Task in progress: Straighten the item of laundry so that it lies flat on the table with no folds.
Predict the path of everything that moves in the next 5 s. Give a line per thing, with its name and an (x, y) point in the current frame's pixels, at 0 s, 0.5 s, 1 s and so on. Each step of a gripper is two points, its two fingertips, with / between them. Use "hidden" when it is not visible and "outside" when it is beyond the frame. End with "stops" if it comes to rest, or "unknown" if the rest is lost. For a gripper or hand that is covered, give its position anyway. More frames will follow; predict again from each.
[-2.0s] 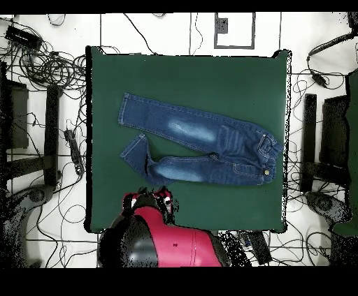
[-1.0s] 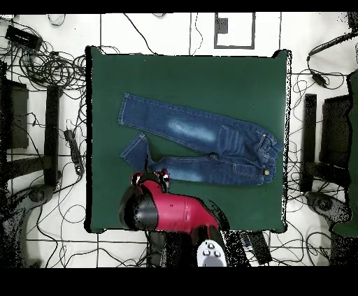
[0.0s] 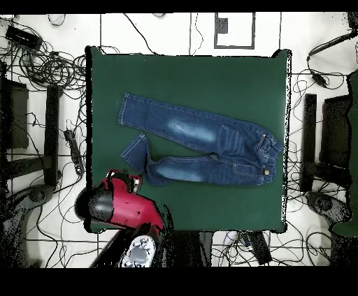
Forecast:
gripper: (130, 171)/(140, 173) (121, 165)/(131, 171) (147, 142)/(156, 149) (135, 136)/(144, 142) (121, 133)/(131, 139) (120, 142)/(129, 148) (118, 146)/(127, 152) (120, 145)/(129, 151) (126, 132)/(135, 139) (125, 134)/(134, 141) (130, 140)/(138, 146)

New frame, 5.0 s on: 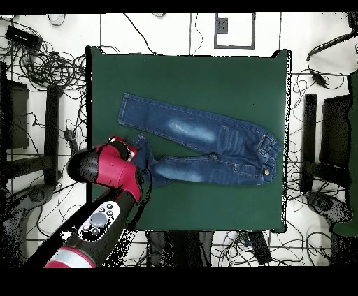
blue jeans: (202, 147) (202, 147) (202, 147) (202, 147) (202, 147) (201, 147) (199, 148) (197, 148) (196, 149) (195, 149) (193, 149)
gripper: (130, 140)/(138, 146) (133, 143)/(141, 150) (133, 141)/(142, 147) (137, 139)/(137, 139) (136, 139)/(136, 139) (129, 143)/(129, 143) (116, 152)/(116, 152) (108, 162)/(108, 162) (107, 163)/(107, 163) (106, 162)/(106, 162) (92, 164)/(101, 170)

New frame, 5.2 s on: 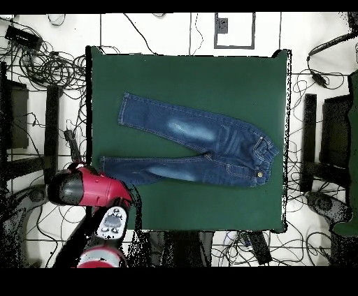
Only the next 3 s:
gripper: (91, 167)/(101, 172) (103, 174)/(113, 179) (135, 165)/(146, 171) (192, 156)/(202, 164) (217, 148)/(227, 154) (228, 135)/(239, 141) (239, 133)/(250, 138)

